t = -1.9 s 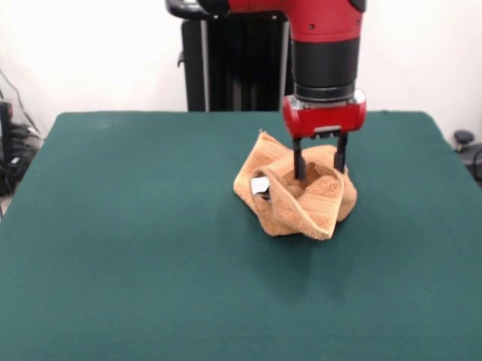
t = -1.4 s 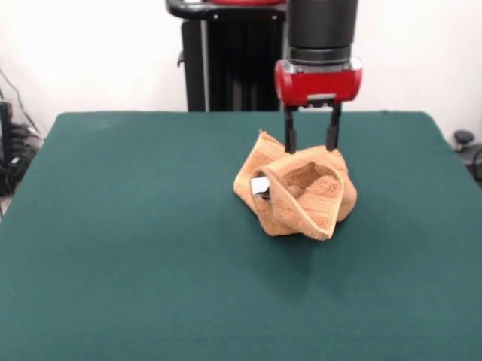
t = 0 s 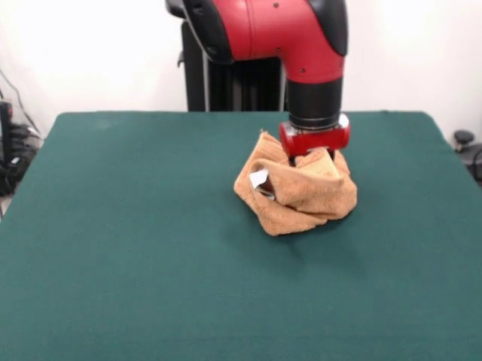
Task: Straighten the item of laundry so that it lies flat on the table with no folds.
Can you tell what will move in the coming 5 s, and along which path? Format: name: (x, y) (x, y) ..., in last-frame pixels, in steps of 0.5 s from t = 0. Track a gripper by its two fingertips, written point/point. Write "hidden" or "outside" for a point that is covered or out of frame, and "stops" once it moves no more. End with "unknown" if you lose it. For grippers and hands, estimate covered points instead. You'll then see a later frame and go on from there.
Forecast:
gripper: (326, 187)/(302, 191) (325, 187)/(301, 191) (325, 187)/(301, 191) (325, 188)/(301, 191) (325, 188)/(301, 191) (325, 188)/(301, 191) (316, 183)/(292, 186) (305, 178)/(280, 181) stops

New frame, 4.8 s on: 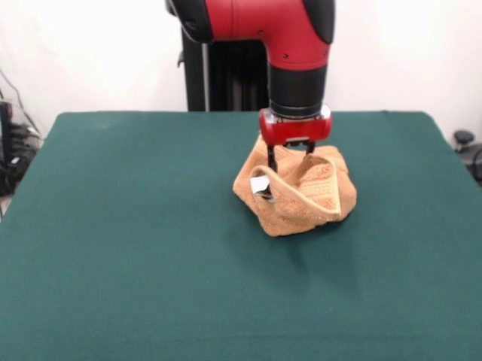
orange towel: (294, 188) (294, 188) (294, 188) (294, 188) (294, 188) (294, 188) (294, 188) (294, 189) (286, 194) (262, 207) (256, 212)
gripper: (304, 178)/(279, 180) (303, 178)/(278, 180) (303, 178)/(278, 180) (302, 178)/(277, 180) (305, 178)/(280, 180) (299, 177)/(299, 177) (298, 177)/(298, 177) (294, 181)/(294, 181) (268, 190)/(268, 190) (238, 201)/(238, 201) (235, 207)/(235, 207)

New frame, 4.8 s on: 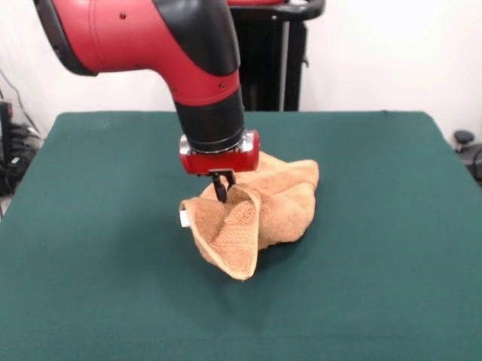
orange towel: (253, 211) (260, 215) (274, 213) (282, 206) (294, 203) (310, 211) (318, 233) (340, 248) (351, 252) (359, 256) (352, 255)
gripper: (232, 206)/(232, 206) (247, 208)/(247, 208) (306, 201)/(306, 201) (375, 181)/(375, 181) (406, 176)/(406, 176) (412, 188)/(412, 188) (425, 213)/(425, 213) (449, 225)/(449, 225) (472, 234)/(472, 234) (474, 240)/(474, 240) (442, 244)/(442, 244)

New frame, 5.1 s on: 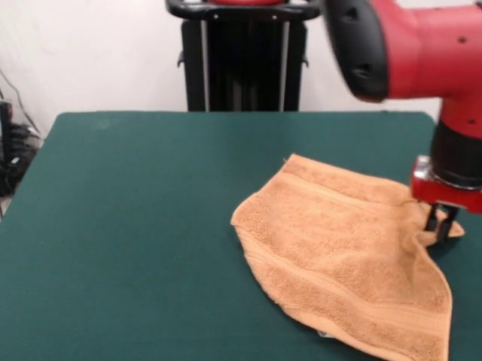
orange towel: (350, 255) (345, 253) (348, 254) (352, 256) (364, 258) (375, 259) stops
gripper: (436, 243)/(436, 243) (412, 240)/(412, 240) (425, 241)/(425, 241) (440, 238)/(440, 238) (476, 231)/(476, 231) outside outside outside outside outside/(480, 244) outside/(473, 244)

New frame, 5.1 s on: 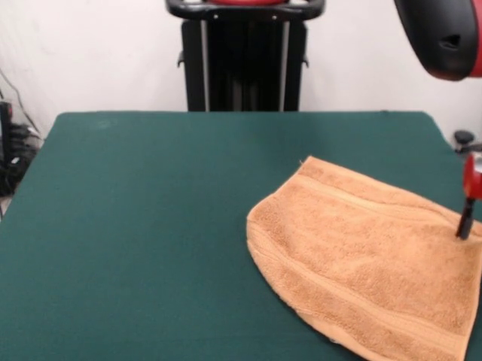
orange towel: (376, 260) (376, 260) (366, 260) (359, 260) (371, 261) stops
gripper: outside/(475, 245) outside/(462, 256) (425, 283)/(391, 273) (369, 264)/(336, 253) (379, 255)/(343, 245) (402, 254)/(365, 245) (401, 256)/(364, 247) (373, 261)/(338, 251) (323, 263)/(289, 253) (300, 267)/(266, 257) (304, 273)/(270, 264)

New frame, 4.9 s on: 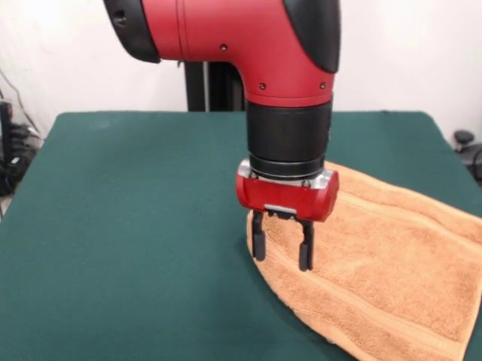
gripper: (301, 271)/(267, 262) (305, 290)/(272, 282) (301, 308)/(270, 300) (301, 308)/(270, 300) (297, 308)/(274, 302) (291, 308)/(289, 307) (291, 308)/(289, 307) (291, 308)/(289, 307) (291, 307)/(289, 306) (292, 305)/(289, 305) (293, 299)/(290, 299)

